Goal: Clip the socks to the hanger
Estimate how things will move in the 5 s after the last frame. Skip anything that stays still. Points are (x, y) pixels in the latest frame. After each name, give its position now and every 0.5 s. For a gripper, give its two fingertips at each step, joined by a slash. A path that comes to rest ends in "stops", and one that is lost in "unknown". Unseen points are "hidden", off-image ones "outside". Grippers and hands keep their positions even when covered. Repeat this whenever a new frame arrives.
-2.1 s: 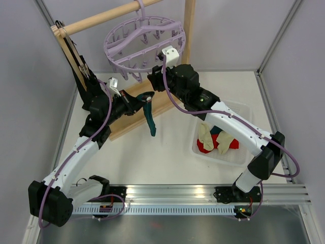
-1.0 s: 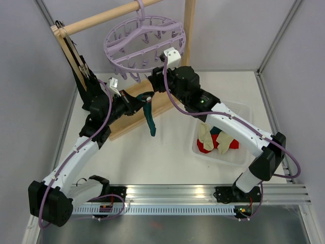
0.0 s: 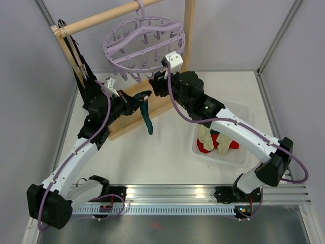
robot's right gripper: (150, 80)/(158, 76) (147, 81)/(156, 76) (146, 80)/(155, 76) (145, 78)/(154, 73) (146, 78)/(155, 74) (151, 80)/(160, 75) (150, 83)/(160, 76) (153, 76)/(163, 70) (153, 79)/(162, 72) (156, 84)/(165, 77) (159, 88)/(167, 80)

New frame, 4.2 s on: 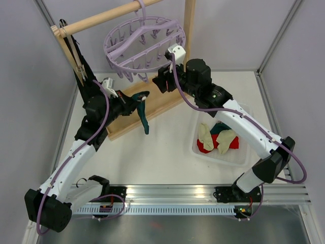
robot's right gripper: (154, 80)/(163, 73) (159, 87)/(167, 79) (159, 88)/(165, 80) (160, 81)/(166, 73) (157, 82)/(163, 74) (157, 83)/(163, 75) (157, 84)/(163, 76) (154, 83)/(160, 75) (153, 82)/(159, 75) (152, 82)/(159, 74) (155, 82)/(162, 74)

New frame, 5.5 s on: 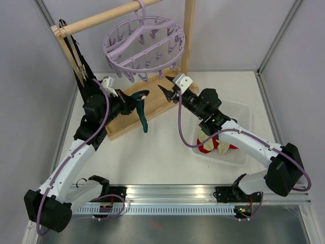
dark green sock: (141, 109) (141, 109) (141, 110) (141, 110) (141, 110) (141, 110) (141, 111) (141, 111) (141, 111) (144, 110) (149, 109)
robot's left gripper: (139, 98)/(139, 98) (139, 99)/(139, 99) (139, 99)/(139, 99) (139, 99)/(139, 99) (139, 99)/(139, 99) (139, 100)/(139, 100) (139, 100)/(139, 100) (139, 100)/(139, 100) (139, 100)/(139, 100) (142, 101)/(142, 101) (147, 98)/(147, 98)
robot's right gripper: (158, 85)/(165, 77) (155, 82)/(162, 74) (156, 81)/(162, 73) (156, 79)/(163, 72) (157, 78)/(164, 70) (156, 75)/(163, 67) (156, 74)/(162, 66) (156, 73)/(162, 66) (156, 71)/(160, 67) (158, 72)/(162, 69) (157, 75)/(161, 73)

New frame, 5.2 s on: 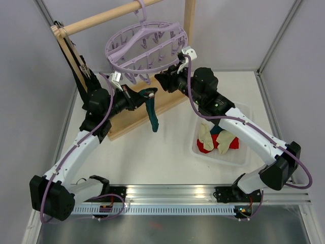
dark green sock: (150, 108) (157, 108) (160, 108) (161, 109) (162, 110) (161, 110) (160, 110) (155, 109) (148, 108) (144, 102) (141, 95)
round purple clip hanger: (146, 48) (147, 48) (149, 48) (149, 47) (153, 46) (154, 47) (154, 47) (151, 46) (149, 44) (147, 43) (146, 43)
robot's left gripper: (148, 96)/(148, 96) (156, 96)/(156, 96) (158, 95)/(158, 95) (158, 96)/(158, 96) (160, 96)/(160, 96) (158, 94)/(158, 94) (158, 97)/(158, 97) (155, 98)/(155, 98) (148, 99)/(148, 99) (142, 89)/(142, 89) (140, 83)/(140, 83)
robot's right gripper: (156, 75)/(160, 73) (154, 76)/(158, 74) (153, 75)/(157, 73) (155, 75)/(159, 74) (152, 76)/(156, 74) (151, 78)/(155, 75) (151, 76)/(154, 73) (151, 77)/(155, 74) (150, 76)/(163, 71) (170, 80)/(183, 76) (178, 76)/(189, 71)

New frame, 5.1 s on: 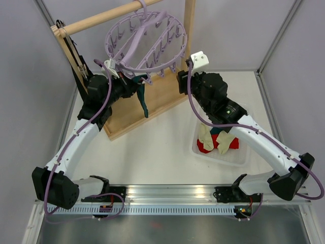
robot's right gripper: (177, 76)/(188, 72) (171, 76)/(181, 70) (169, 74)/(177, 68) (167, 69)/(176, 63) (167, 66)/(174, 61) (166, 66)/(174, 61) (171, 69)/(180, 62) (176, 71)/(184, 62) (175, 73)/(181, 63) (173, 71)/(180, 60) (171, 71)/(178, 60)

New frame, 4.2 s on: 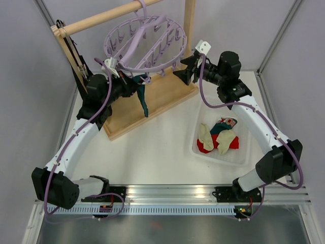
dark green sock: (142, 94) (142, 94) (142, 94) (143, 94) (143, 94) (143, 94) (147, 99) (155, 107) (158, 107) (160, 103) (161, 102)
robot's left gripper: (140, 82)/(140, 82) (141, 82)/(141, 82) (141, 82)/(141, 82) (141, 82)/(141, 82) (141, 82)/(141, 82) (142, 83)/(142, 83) (144, 89)/(144, 89) (152, 99)/(152, 99) (157, 94)/(157, 94) (159, 90)/(159, 90) (160, 89)/(160, 89)
robot's right gripper: (174, 72)/(181, 62) (172, 72)/(179, 61) (170, 71)/(177, 60) (169, 69)/(176, 58) (169, 65)/(172, 60) (167, 69)/(170, 65) (165, 69)/(168, 66) (162, 71)/(166, 68) (158, 73)/(162, 71) stops

